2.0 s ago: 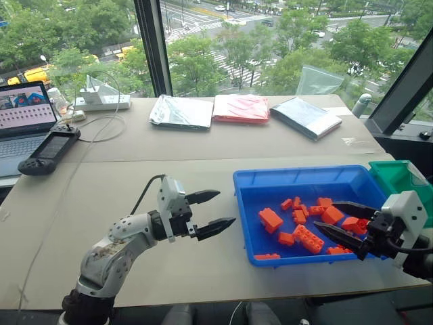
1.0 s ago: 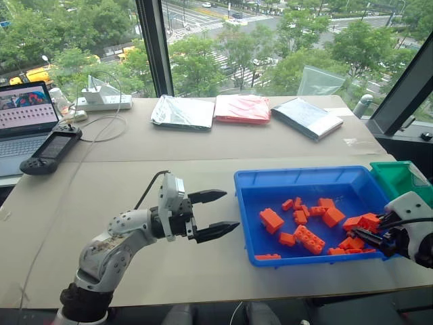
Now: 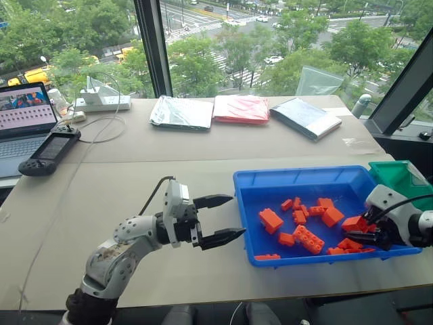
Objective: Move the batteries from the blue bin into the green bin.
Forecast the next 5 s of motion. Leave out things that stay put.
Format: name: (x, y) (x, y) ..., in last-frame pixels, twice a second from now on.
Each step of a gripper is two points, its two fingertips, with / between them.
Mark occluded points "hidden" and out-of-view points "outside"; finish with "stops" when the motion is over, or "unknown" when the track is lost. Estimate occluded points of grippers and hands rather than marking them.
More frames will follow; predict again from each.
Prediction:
silver battery: hidden hidden hidden (354, 229) (355, 230) (354, 230) (354, 230) (353, 231) (378, 215) (403, 199) (410, 204)
square red brick: (351, 224) (351, 225) (352, 206) (347, 184) (339, 192) stops
right gripper: (359, 215)/(342, 234) (358, 217)/(346, 230) (358, 200)/(347, 210) (363, 183)/(346, 195) (367, 201)/(345, 221) (357, 215)/(340, 237) (357, 215)/(341, 236) (357, 222)/(344, 238) (381, 201)/(373, 213) (406, 180)/(401, 189) (410, 160)/(403, 163)

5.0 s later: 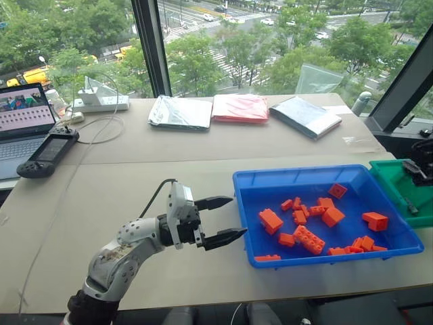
silver battery: hidden hidden hidden hidden (303, 237) (302, 236) (302, 236) (302, 237) (303, 235) (342, 195) (404, 175)
square red brick: (338, 191) (340, 192) (341, 193) (341, 194) (340, 194) (347, 188) stops
long studded red brick: (309, 239) (312, 241) (312, 241) (320, 224) (339, 178) (346, 211) hidden (348, 213) stops
right gripper: (410, 160)/(403, 163) (324, 201)/(309, 225) (318, 218)/(304, 242) (322, 214)/(311, 230) (343, 174)/(332, 184) (357, 165)/(332, 185) (311, 223)/(302, 250) (308, 222)/(297, 248) (307, 225)/(297, 244) (348, 189)/(331, 202) (408, 163)/(401, 168)

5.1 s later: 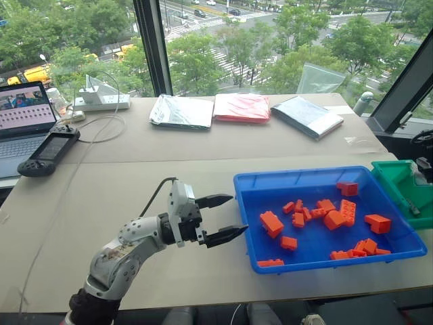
silver battery: (417, 172) hidden hidden (415, 209) hidden hidden hidden (413, 209) stops
silver battery: hidden hidden hidden hidden (269, 224) (267, 223) (268, 224) (270, 223) (273, 222) (276, 221) (278, 221)
rectangular red brick: (271, 222) (272, 222) (273, 222) (272, 221) (258, 214) stops
small red brick: (273, 232) (274, 231) (275, 231) (275, 230) (297, 209) (334, 188) hidden hidden hidden (311, 194) (313, 194)
right gripper: (421, 158)/(416, 162) (355, 179)/(346, 198) (288, 206)/(275, 230) (278, 215)/(265, 234) (291, 202)/(282, 209) (329, 183)/(322, 190) (294, 183)/(275, 205) (278, 208)/(264, 231) (280, 210)/(267, 232) (281, 213)/(271, 233) (280, 212)/(268, 230)

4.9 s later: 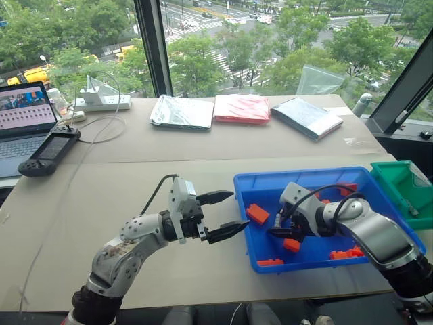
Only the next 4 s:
silver battery: (278, 221) (277, 221) (340, 161) (415, 169) (411, 204) (414, 207) hidden hidden hidden
left gripper: (234, 193)/(250, 221) (234, 193)/(250, 221) (234, 193)/(250, 221) (234, 193)/(250, 221) (233, 193)/(250, 221) (233, 191)/(249, 219) (229, 187)/(246, 213) (206, 166)/(227, 181) (175, 137)/(202, 136)
right gripper: (280, 212)/(267, 231) (280, 214)/(269, 229) (345, 156)/(324, 165) (421, 155)/(415, 164) (420, 148)/(413, 165) (365, 146)/(334, 161) (322, 184)/(305, 210) (328, 173)/(308, 189) (346, 150)/(320, 149)

